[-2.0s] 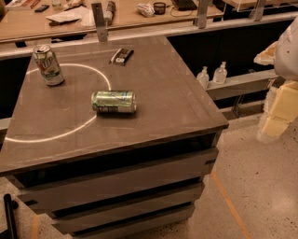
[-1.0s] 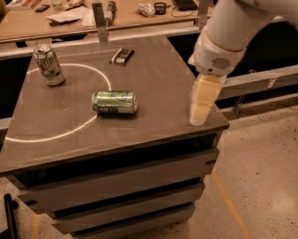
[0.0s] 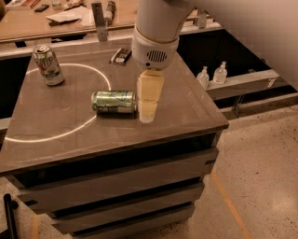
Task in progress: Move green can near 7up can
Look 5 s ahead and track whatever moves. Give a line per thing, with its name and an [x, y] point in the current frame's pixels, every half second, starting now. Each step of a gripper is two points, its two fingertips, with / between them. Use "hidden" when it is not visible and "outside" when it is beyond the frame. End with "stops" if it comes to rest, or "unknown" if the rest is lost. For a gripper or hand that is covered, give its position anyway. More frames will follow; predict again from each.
green can: [114, 102] [114, 102] [114, 102] [114, 102] [114, 102] [114, 102] [114, 102] [111, 105] [109, 106] [105, 94] [102, 90]
robot gripper: [146, 120]/[144, 62] [136, 120]/[135, 63] [126, 119]/[125, 63] [120, 123]/[120, 68] [123, 127]/[124, 74] [123, 129]/[123, 78] [120, 128]/[120, 79] [120, 124]/[120, 90] [119, 120]/[119, 98] [116, 110]/[116, 87] [115, 105]/[115, 83]

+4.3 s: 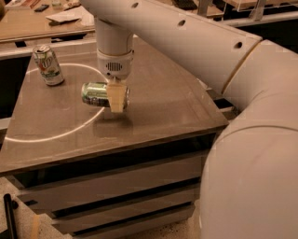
green can: [105, 95] [103, 91] [99, 83] [97, 74] [98, 70] [95, 70] [90, 71] [86, 72] [85, 73] [84, 73] [84, 75]
robot gripper: [117, 111]/[117, 88] [115, 107]/[115, 84] [110, 98]/[111, 76] [106, 89]/[108, 68] [106, 85]/[109, 65] [102, 86]/[106, 65] [97, 86]/[101, 66] [94, 87]/[97, 67] [92, 88]/[96, 68] [91, 88]/[95, 68] [88, 94]/[95, 63]

